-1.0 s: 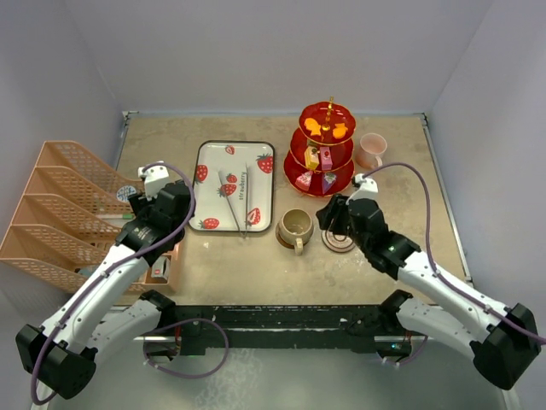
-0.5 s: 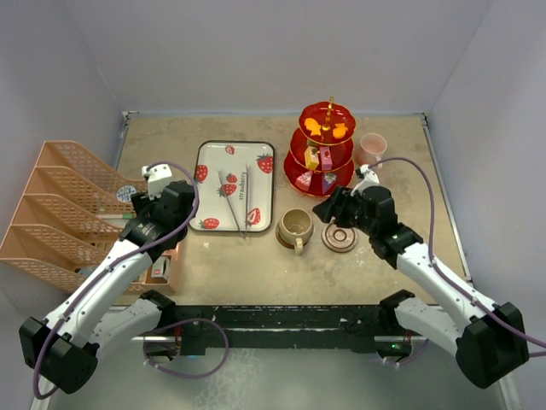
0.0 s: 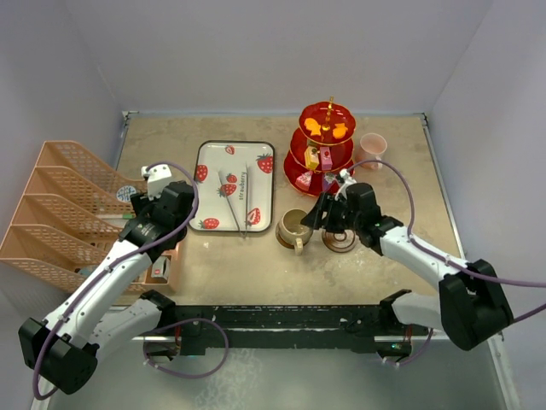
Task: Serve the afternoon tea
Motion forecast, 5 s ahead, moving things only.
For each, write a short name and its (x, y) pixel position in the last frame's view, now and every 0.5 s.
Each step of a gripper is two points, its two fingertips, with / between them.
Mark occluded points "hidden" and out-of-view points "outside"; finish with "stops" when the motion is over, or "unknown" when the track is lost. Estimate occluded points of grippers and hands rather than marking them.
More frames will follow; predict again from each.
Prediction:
pink mug: (371, 150) (371, 150) (371, 150) (371, 150) (370, 151) (370, 151) (369, 154) (369, 163) (369, 171) (373, 174) (376, 176)
robot's right gripper: (302, 221)/(316, 224) (298, 219)/(311, 221) (358, 179)/(376, 187) (379, 165)/(396, 173) (373, 159)/(390, 158) (373, 158)/(386, 156) (372, 160)/(377, 159) (373, 178)/(375, 178) (372, 185)/(379, 184) (372, 187)/(375, 187) (378, 189)/(381, 190)

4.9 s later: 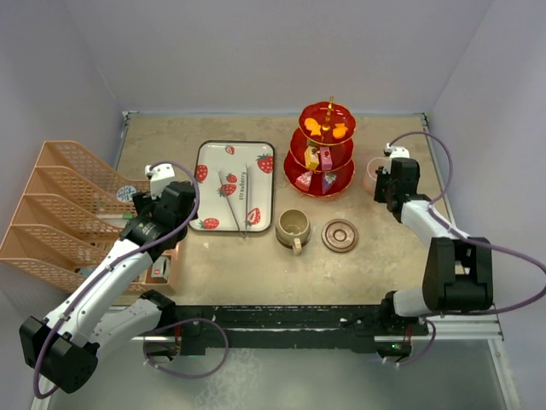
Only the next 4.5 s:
pink mug: (376, 175) (377, 179) (376, 186) (358, 204) (344, 218) (341, 226) stops
robot's right gripper: (377, 190)/(380, 190) (380, 192)/(383, 193) (374, 202)/(377, 202) (352, 223)/(355, 223) (343, 232)/(347, 232) (343, 244)/(346, 244) (339, 241)/(342, 242) (339, 244)/(345, 245) (339, 238)/(350, 241) (343, 202)/(369, 209)

